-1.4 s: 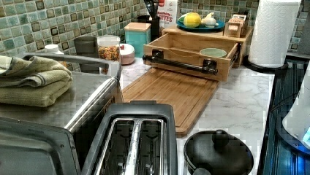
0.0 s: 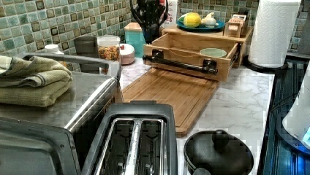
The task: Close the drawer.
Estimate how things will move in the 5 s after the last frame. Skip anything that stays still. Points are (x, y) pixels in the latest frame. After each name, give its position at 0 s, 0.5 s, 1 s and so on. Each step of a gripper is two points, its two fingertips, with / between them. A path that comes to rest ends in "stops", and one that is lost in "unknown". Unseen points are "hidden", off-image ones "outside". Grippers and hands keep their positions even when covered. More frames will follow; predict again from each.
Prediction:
wooden drawer with black handle: (190, 57) (190, 57) (190, 57) (190, 57) (190, 57) (190, 57) (190, 57) (194, 52) (200, 47) (204, 44) (204, 43)
black robot gripper: (148, 44)/(152, 44) (147, 53)/(151, 53) (143, 63)/(147, 62) (149, 71)/(153, 70) (155, 78)/(159, 78) (162, 82)/(165, 82) (168, 78)/(171, 77) (172, 72)/(176, 71) (182, 64)/(185, 63) (187, 59)/(190, 59) (187, 59)/(191, 59)

